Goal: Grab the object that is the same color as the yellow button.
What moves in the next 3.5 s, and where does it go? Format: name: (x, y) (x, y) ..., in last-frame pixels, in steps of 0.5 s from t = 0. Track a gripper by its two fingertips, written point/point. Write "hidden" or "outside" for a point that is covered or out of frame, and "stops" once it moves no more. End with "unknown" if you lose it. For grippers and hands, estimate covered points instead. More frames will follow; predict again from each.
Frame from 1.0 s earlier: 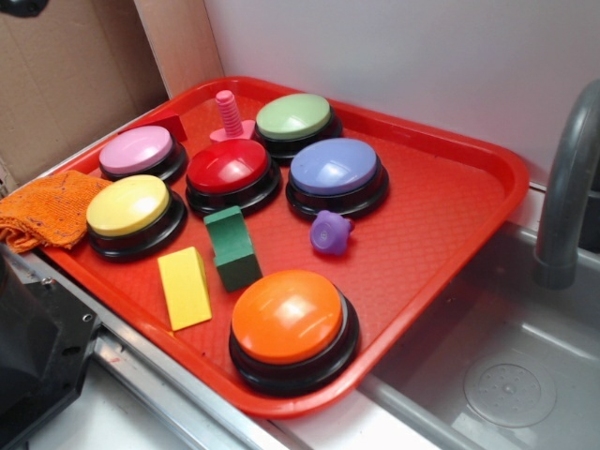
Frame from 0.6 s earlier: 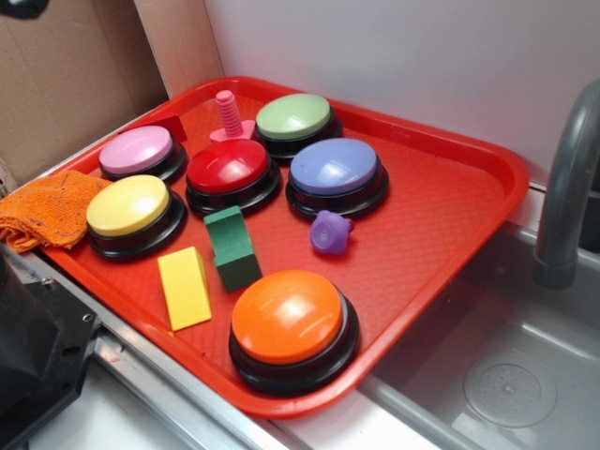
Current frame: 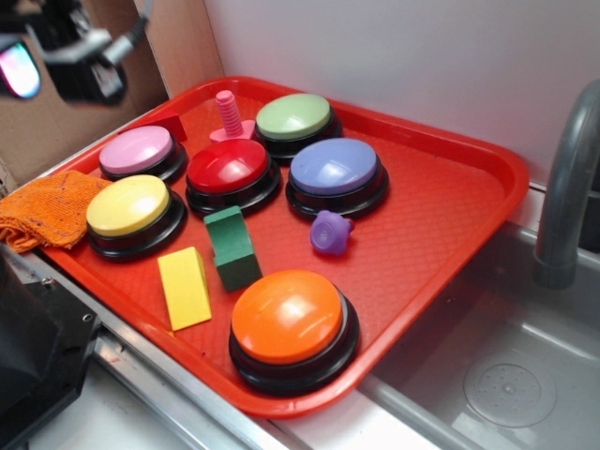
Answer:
yellow wooden block: (185, 288) (185, 288) (185, 288) (185, 288) (185, 288) (178, 270) (172, 253) (167, 239)
green arch block: (232, 249) (232, 249) (232, 249) (237, 244) (246, 234) (246, 231) (247, 228) (247, 226)
robot's right gripper: (38, 99)/(105, 105) (102, 215)/(170, 223) (125, 253)/(193, 262) (142, 271)/(211, 279) (158, 266)/(230, 268) (150, 279)/(224, 269) (163, 284)/(219, 274) (156, 211)/(212, 209)

